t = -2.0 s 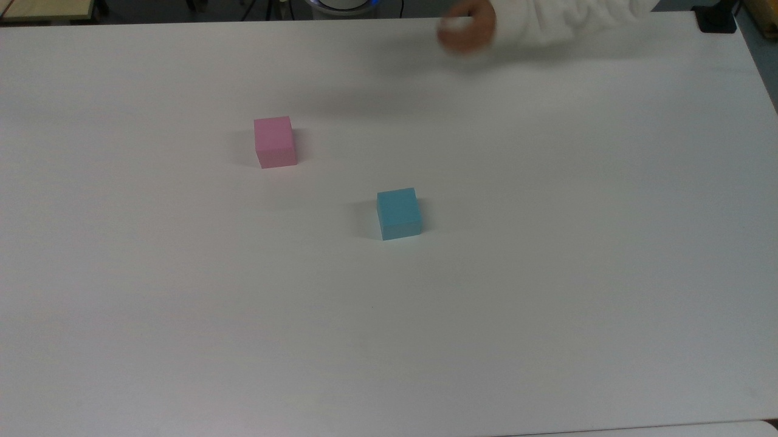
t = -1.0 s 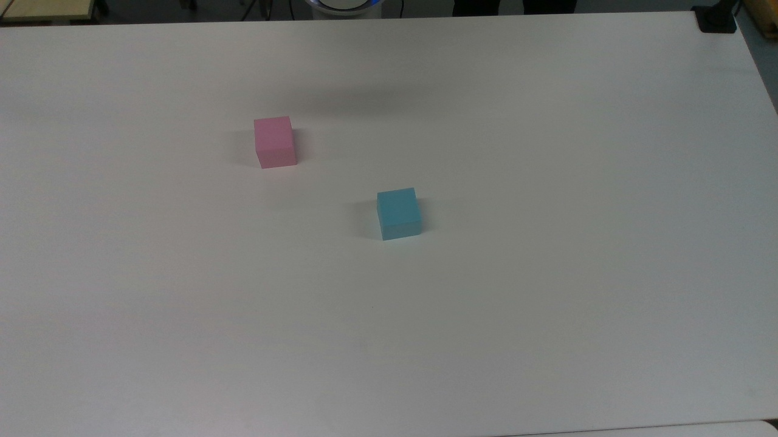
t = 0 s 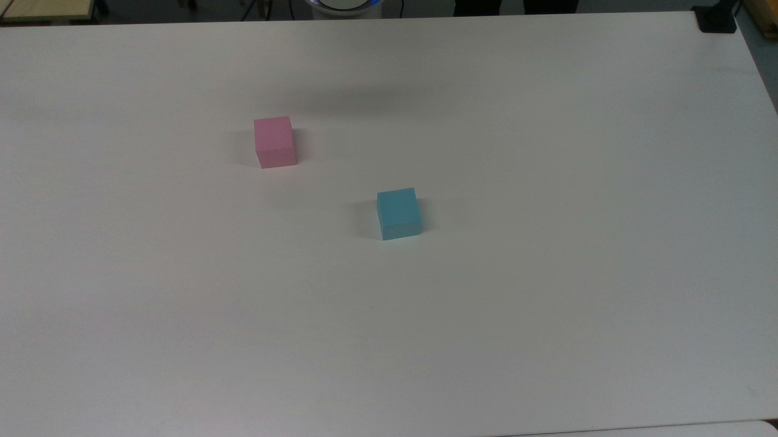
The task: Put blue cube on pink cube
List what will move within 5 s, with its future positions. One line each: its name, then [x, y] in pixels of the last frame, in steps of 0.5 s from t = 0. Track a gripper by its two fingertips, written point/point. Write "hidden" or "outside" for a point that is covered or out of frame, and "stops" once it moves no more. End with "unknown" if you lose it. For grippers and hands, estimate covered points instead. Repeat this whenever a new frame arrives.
blue cube: [399, 214] [399, 214] [399, 214] [399, 214] [399, 214] [399, 214] [399, 214] [399, 214] [399, 214] [399, 214] [391, 199]
robot gripper: outside outside outside outside outside [267, 81]/[340, 82] [311, 139]/[378, 136] [356, 185]/[417, 178] [373, 204]/[431, 197] [372, 209]/[428, 201] [370, 199]/[414, 195]

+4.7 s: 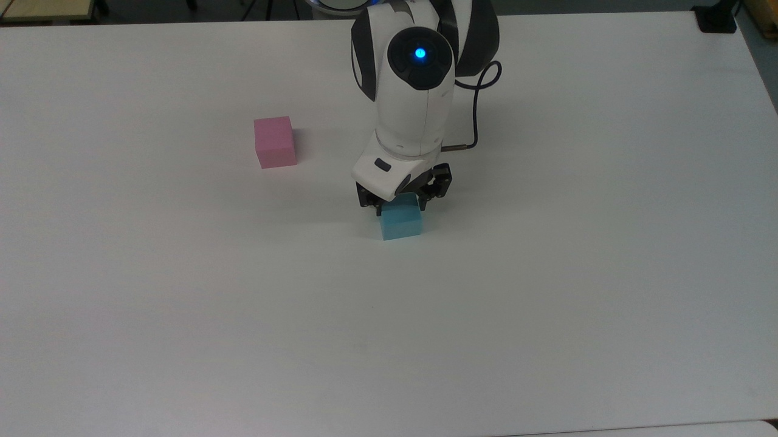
blue cube: [399, 214] [385, 186] [354, 152] [308, 103] [288, 77] [281, 90] [269, 108] [268, 121] stops
robot gripper: [378, 215]/[422, 210] [364, 186]/[408, 183] [332, 149]/[376, 150] [284, 99]/[332, 100] [264, 74]/[312, 74] [258, 84]/[303, 87] [247, 103]/[290, 106] [246, 117]/[288, 120] [240, 117]/[291, 118] [230, 97]/[291, 103] [212, 53]/[278, 64]

